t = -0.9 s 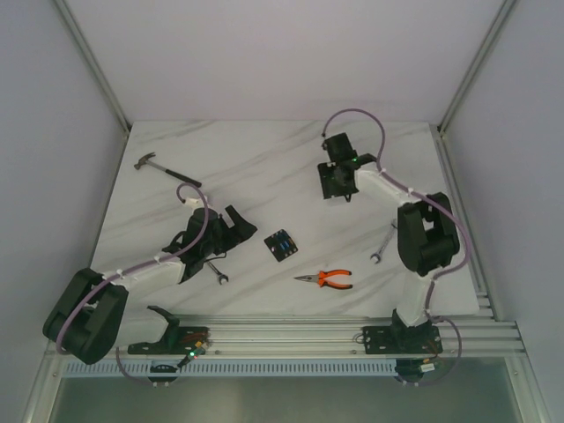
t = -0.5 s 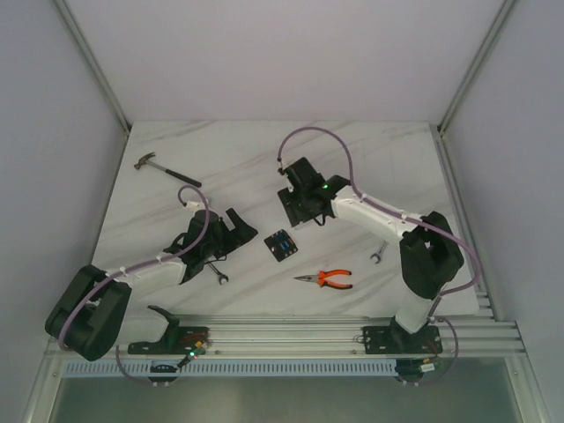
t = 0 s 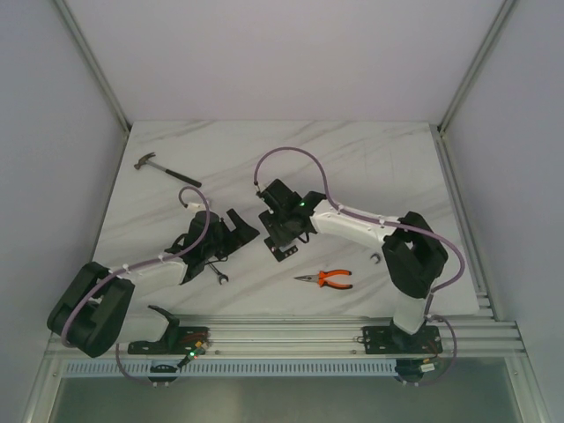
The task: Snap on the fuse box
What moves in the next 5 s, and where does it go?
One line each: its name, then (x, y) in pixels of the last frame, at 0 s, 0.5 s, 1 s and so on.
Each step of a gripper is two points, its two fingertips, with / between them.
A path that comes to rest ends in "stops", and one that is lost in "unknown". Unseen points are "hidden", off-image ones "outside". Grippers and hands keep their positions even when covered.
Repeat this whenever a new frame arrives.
robot's left gripper: (238, 244)/(257, 232) (241, 245)/(260, 232) (243, 245)/(261, 233) (258, 237)/(272, 231) (270, 240)/(276, 237) (271, 239)/(276, 237) (270, 239)/(275, 237) (271, 239)/(275, 237) (272, 238)/(275, 237) (270, 234)/(282, 230) (172, 212)/(196, 197)
robot's right gripper: (278, 242)/(291, 233) (278, 244)/(291, 235) (274, 247)/(293, 234) (287, 237)/(299, 232) (286, 240)/(291, 238) (286, 240)/(291, 239) (285, 243)/(294, 240) (282, 249)/(292, 245) (284, 247)/(293, 243) (313, 210)/(334, 204) (380, 207)/(410, 212)

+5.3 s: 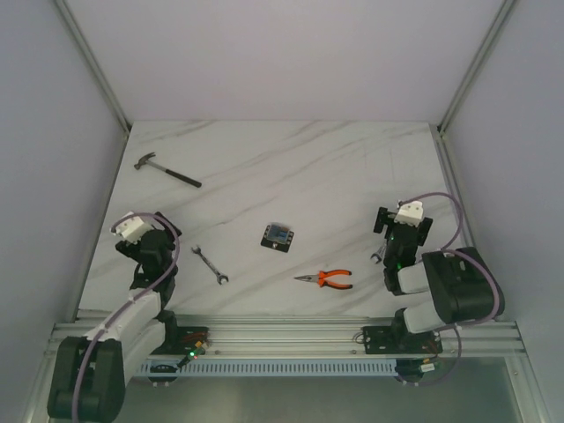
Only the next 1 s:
robot's left gripper: (139, 239)/(162, 220) (150, 219)/(178, 210) (160, 210)/(188, 205)
robot's right gripper: (388, 213)/(417, 219) (387, 202)/(415, 207) (385, 202)/(414, 207)

